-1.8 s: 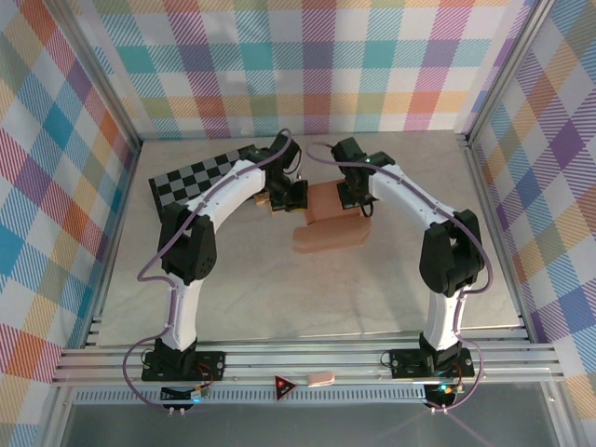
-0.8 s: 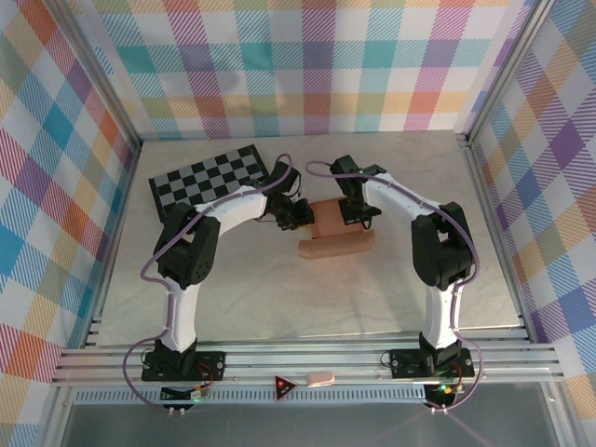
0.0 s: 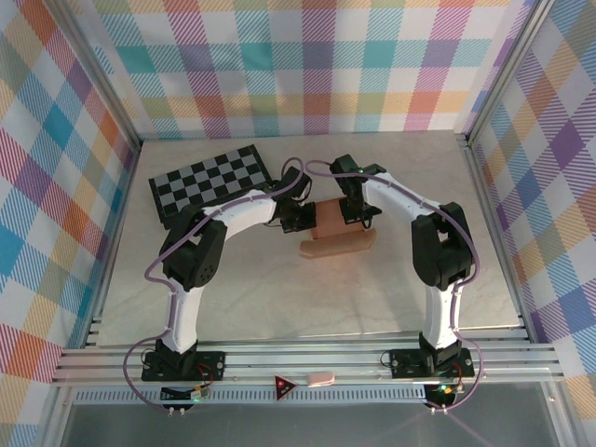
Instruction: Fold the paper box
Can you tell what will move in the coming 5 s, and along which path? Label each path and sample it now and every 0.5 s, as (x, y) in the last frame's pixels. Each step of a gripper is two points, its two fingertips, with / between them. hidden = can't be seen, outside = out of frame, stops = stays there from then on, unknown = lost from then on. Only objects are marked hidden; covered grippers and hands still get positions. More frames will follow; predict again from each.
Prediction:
robot's left gripper: (312, 227)/(312, 227) (312, 233)/(313, 233) (309, 235)/(310, 234) (302, 238)/(313, 237) (301, 226)/(311, 224) (304, 220)/(307, 219) (303, 219)/(305, 219) (298, 221)/(307, 221) (298, 229)/(314, 228) (305, 236)/(308, 235) (306, 233)/(309, 233)

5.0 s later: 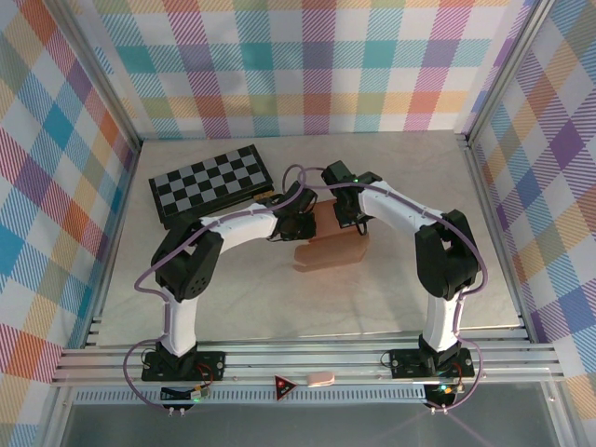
salmon cardboard box: (332, 235) (334, 227) (336, 219) (337, 210) (349, 213) (348, 216) (348, 218) (349, 219) (350, 219) (348, 218) (343, 218)
robot's left gripper: (306, 233)/(309, 233) (304, 236)/(306, 235) (296, 226)/(309, 225) (289, 165)/(304, 163) (270, 180)/(286, 178) (266, 215)/(280, 214) (269, 218)/(283, 216) (268, 209)/(280, 210) (263, 213)/(276, 213) (263, 216)/(275, 216) (259, 227)/(271, 227)
robot's right gripper: (356, 217)/(356, 217) (353, 218)/(354, 218) (353, 219)/(354, 219) (364, 223)/(365, 223) (354, 244)/(354, 245) (350, 235)/(351, 246) (358, 189)/(366, 210) (326, 187)/(345, 194) (322, 191)/(332, 194) (330, 189)/(330, 189) (352, 181)/(352, 181)

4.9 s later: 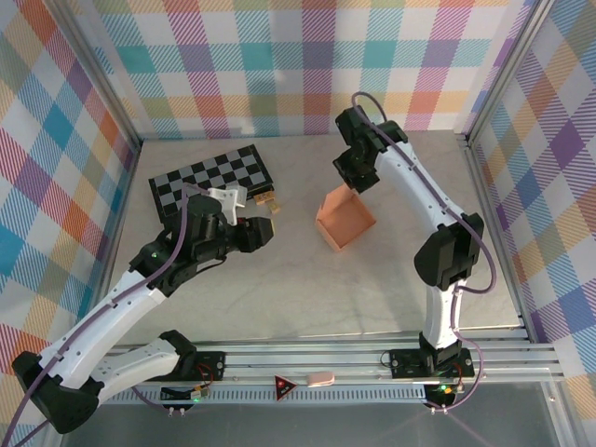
salmon cardboard box: (345, 217) (336, 220) (327, 226) (326, 226) (326, 225) (326, 225) (326, 226) (327, 228) (328, 227) (329, 226) (329, 221)
robot's left gripper: (260, 224)/(272, 224) (256, 237)/(269, 237) (258, 222)/(272, 220) (257, 203)/(272, 201) (258, 204)/(268, 201) (283, 206)/(295, 210) (292, 206)/(303, 213) (300, 212)/(306, 216) (295, 212)/(304, 219) (298, 218)/(299, 218) (300, 217)/(300, 217)
robot's right gripper: (349, 182)/(349, 182) (346, 191)/(346, 191) (342, 191)/(343, 199) (352, 164)/(368, 182) (382, 196)/(391, 201) (376, 199)/(384, 201) (372, 200)/(383, 202) (371, 199)/(381, 201) (369, 186)/(380, 189) (368, 186)/(378, 190) (367, 198)/(373, 201)

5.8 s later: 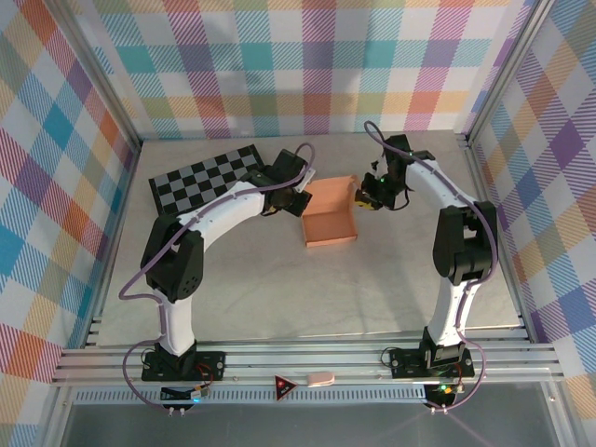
salmon cardboard box: (329, 210) (330, 211) (332, 211) (331, 211) (329, 209) (326, 205) (323, 201) (322, 198) (321, 195) (320, 193) (325, 196)
robot's left gripper: (300, 202)/(301, 202) (301, 202)/(301, 202) (302, 202)/(303, 202) (300, 200)/(301, 200) (300, 193)/(302, 194) (299, 187)/(300, 187) (299, 185)/(299, 185) (302, 178)/(302, 178) (301, 177)/(301, 177) (300, 182)/(300, 182) (304, 185)/(305, 185)
robot's right gripper: (356, 203)/(359, 205) (357, 175)/(371, 173) (359, 189)/(372, 183) (356, 193)/(363, 189) (357, 192)/(357, 192) (352, 188)/(352, 188) (349, 188)/(349, 188) (346, 187)/(346, 187) (343, 183)/(343, 183) (343, 188)/(343, 188) (338, 193)/(351, 193)

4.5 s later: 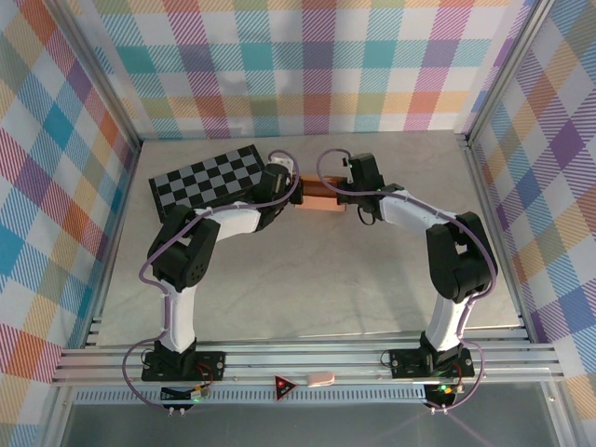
salmon cardboard box: (320, 193) (325, 196) (328, 196) (331, 197) (332, 197) (332, 202) stops
robot's left gripper: (300, 182)/(300, 182) (305, 185)/(305, 185) (306, 186)/(306, 186) (307, 188)/(307, 188) (307, 188)/(308, 188) (286, 216)/(303, 215) (281, 206)/(299, 202) (278, 204)/(294, 197) (291, 201)/(305, 193) (299, 201)/(311, 194) (304, 202)/(312, 198)
robot's right gripper: (343, 188)/(343, 188) (337, 193)/(351, 193) (342, 182)/(355, 196) (336, 171)/(338, 189) (334, 179)/(334, 183) (338, 208)/(338, 208) (342, 195)/(349, 213) (377, 174)/(390, 188) (363, 190)/(375, 201) (352, 192)/(363, 202) (348, 200)/(357, 207)

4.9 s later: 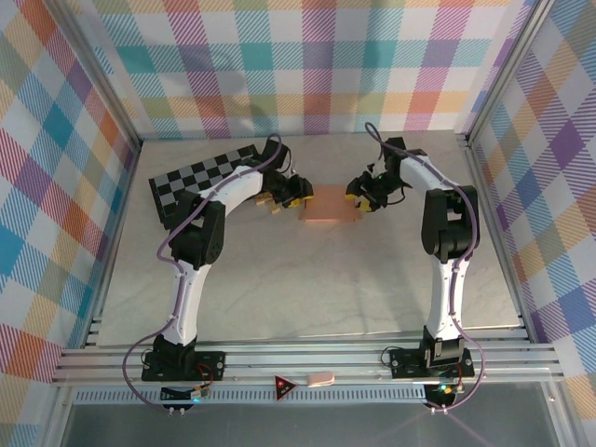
salmon cardboard box: (332, 203) (331, 206) (329, 210) (327, 214) (324, 216) (320, 216) (319, 215) (325, 221) (336, 237) (338, 242) (341, 246)
robot's left gripper: (302, 202)/(312, 197) (305, 204)/(311, 201) (306, 207)/(308, 206) (302, 214)/(304, 214) (299, 215)/(300, 215) (295, 215)/(296, 215) (292, 217)/(297, 215) (294, 197)/(308, 205) (316, 229)/(321, 254) (322, 231)/(327, 255) (323, 240)/(326, 255)
robot's right gripper: (347, 198)/(357, 206) (350, 205)/(356, 209) (351, 209)/(361, 216) (349, 203)/(360, 215) (339, 207)/(350, 220) (336, 214)/(348, 226) (329, 211)/(338, 222) (335, 211)/(340, 223) (343, 228)/(349, 242) (343, 235)/(348, 249) (344, 236)/(351, 257)

